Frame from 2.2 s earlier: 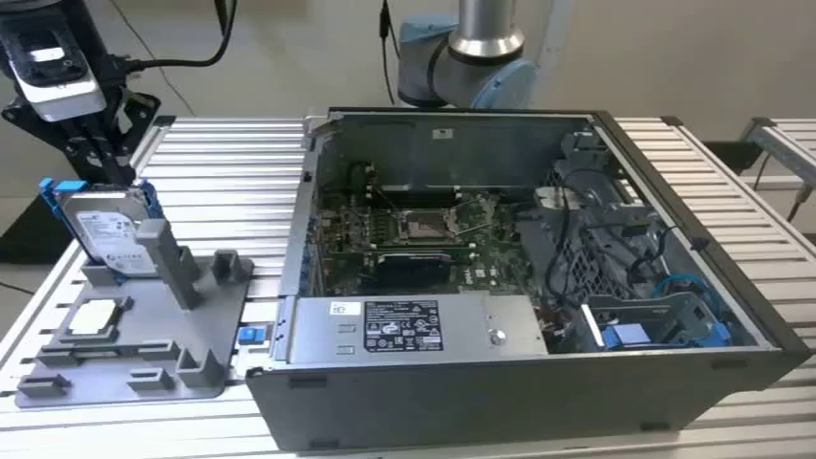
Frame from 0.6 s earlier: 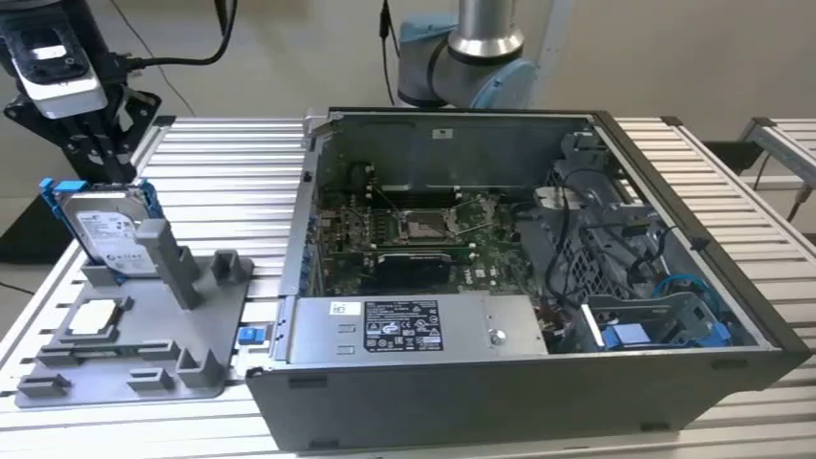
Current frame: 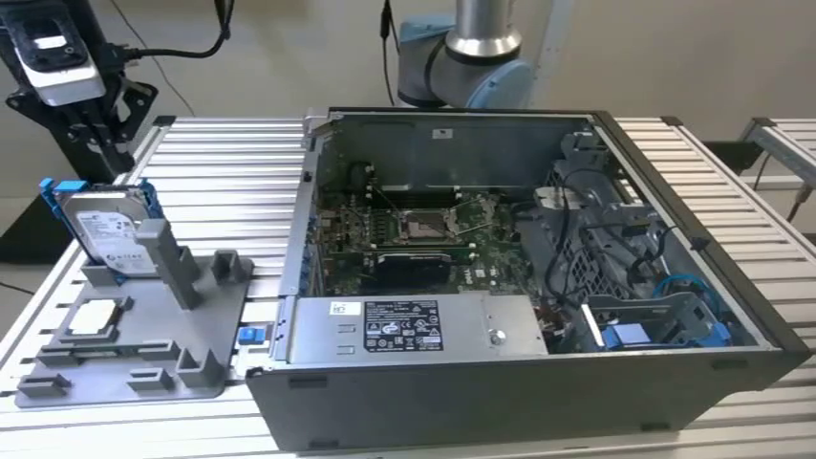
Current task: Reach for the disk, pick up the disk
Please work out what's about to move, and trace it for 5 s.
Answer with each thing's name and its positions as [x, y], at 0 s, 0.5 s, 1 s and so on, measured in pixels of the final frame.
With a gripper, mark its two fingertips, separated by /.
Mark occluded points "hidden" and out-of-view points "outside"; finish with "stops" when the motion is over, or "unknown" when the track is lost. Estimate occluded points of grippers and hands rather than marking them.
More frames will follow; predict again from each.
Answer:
gripper: [127, 171]/[127, 171] [111, 167]/[111, 167] [92, 168]/[92, 168] [81, 169]/[81, 169] [71, 170]/[71, 170] stops

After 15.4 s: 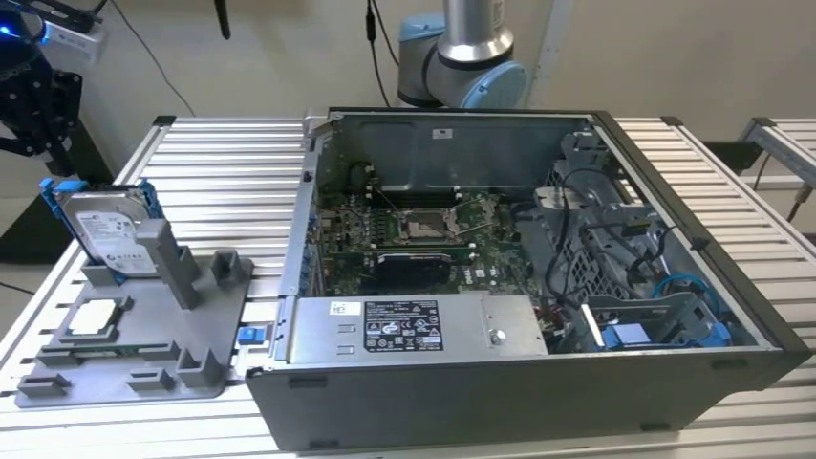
gripper: [67, 175]/[67, 175] [67, 175]/[67, 175] [67, 175]/[67, 175] [68, 175]/[68, 175] [70, 177]/[70, 177] [72, 179]/[72, 179] [72, 179]/[72, 179] [90, 147]/[37, 195] stops

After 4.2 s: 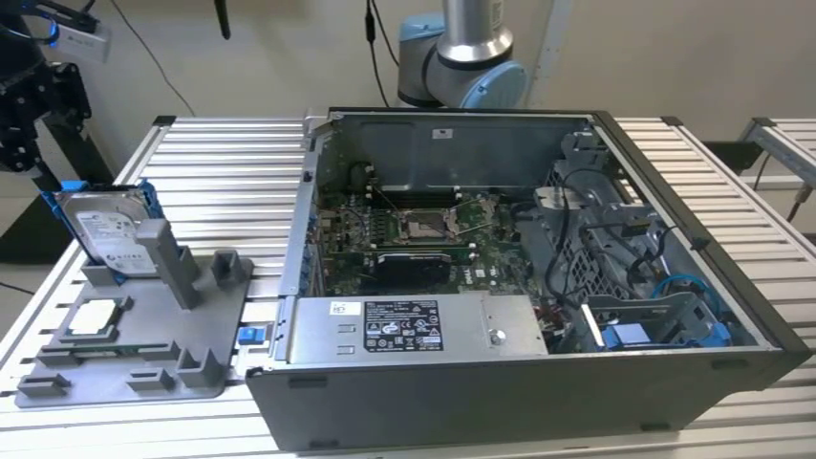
gripper: [90, 148]/[37, 195] [91, 149]/[38, 196] [94, 153]/[45, 200] [99, 156]/[52, 203] [100, 157]/[55, 204] [100, 157]/[55, 204] [100, 157]/[56, 204] [101, 160]/[58, 208] [103, 165]/[61, 212] [105, 169]/[64, 217] [106, 172]/[67, 220]

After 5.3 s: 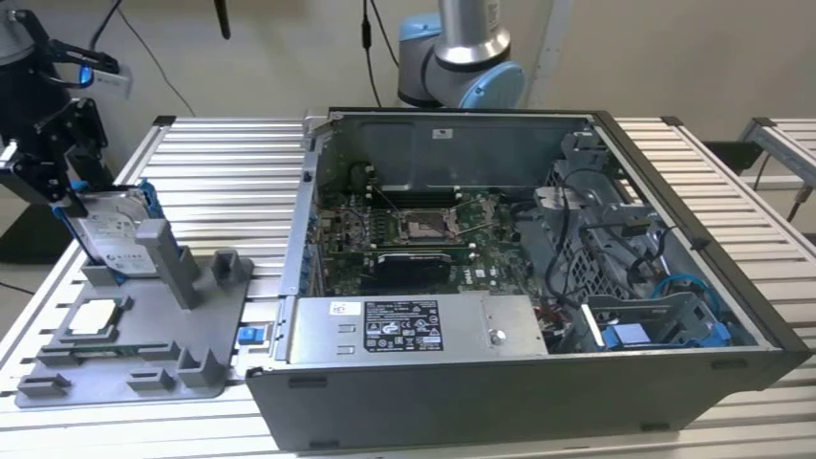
gripper: [107, 174]/[68, 222] [109, 179]/[72, 227] [112, 185]/[76, 232] [114, 190]/[80, 238] [116, 193]/[84, 241] [118, 194]/[86, 242] [118, 195]/[87, 243] [109, 225]/[109, 225] stops

